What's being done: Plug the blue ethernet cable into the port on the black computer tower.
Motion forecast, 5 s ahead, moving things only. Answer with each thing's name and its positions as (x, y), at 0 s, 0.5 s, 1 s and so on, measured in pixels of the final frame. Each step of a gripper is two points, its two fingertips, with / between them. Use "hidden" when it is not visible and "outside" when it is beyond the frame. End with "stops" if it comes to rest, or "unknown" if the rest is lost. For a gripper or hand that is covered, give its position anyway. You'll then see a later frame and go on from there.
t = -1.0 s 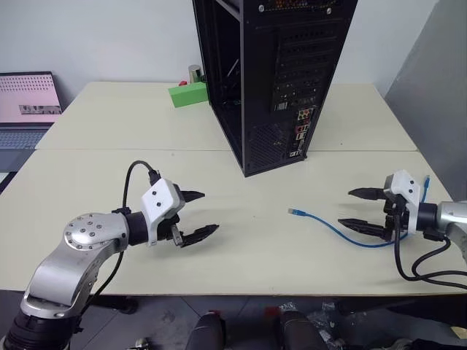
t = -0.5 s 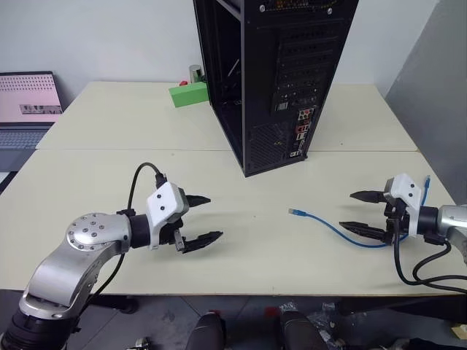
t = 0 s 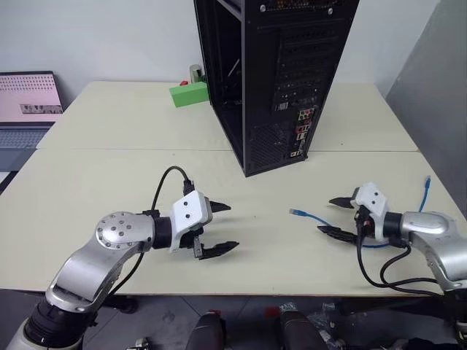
blue ethernet cable: (367, 222) (367, 222) (366, 222) (343, 222) (339, 223) (339, 223) (338, 223) (337, 222) (336, 220) (336, 221) (344, 215)
left gripper: (231, 208)/(239, 243) (235, 209)/(242, 245) (238, 206)/(245, 241) (247, 201)/(254, 233) (253, 207)/(258, 230) (255, 217)/(257, 225) (256, 217)/(257, 225) (259, 210)/(256, 220) (260, 206)/(256, 217) (258, 207)/(256, 219) (253, 194)/(261, 212)
right gripper: (328, 201)/(317, 227) (313, 206)/(307, 224) (306, 214)/(304, 217) (274, 218)/(274, 222) (269, 219)/(267, 224) (270, 215)/(269, 226) (271, 209)/(269, 229) (267, 208)/(261, 231) (262, 210)/(257, 224) (264, 212)/(261, 218) (281, 193)/(278, 198)

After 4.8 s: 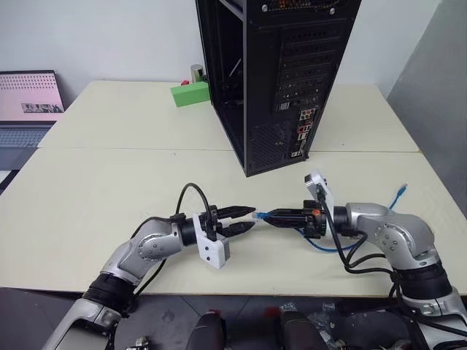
blue ethernet cable: (336, 222) (355, 203) (359, 193) (362, 184) (358, 183) (357, 183) (357, 184) (358, 184) (357, 183) (355, 181) (353, 180)
left gripper: (256, 209)/(255, 222) (248, 171)/(270, 195) (249, 160)/(276, 178) (249, 151)/(281, 163) (248, 150)/(279, 162) (247, 149)/(279, 162) (247, 149)/(279, 162) (247, 149)/(279, 162) (247, 149)/(280, 162) (247, 149)/(282, 161) (246, 149)/(283, 161)
right gripper: (265, 213)/(263, 219) (304, 163)/(302, 167) (309, 147)/(306, 151) (312, 135)/(309, 139) (309, 132)/(306, 135) (308, 132)/(305, 135) (309, 134)/(306, 137) (309, 133)/(307, 137) (310, 133)/(307, 136) (307, 131)/(304, 135) (304, 130)/(301, 134)

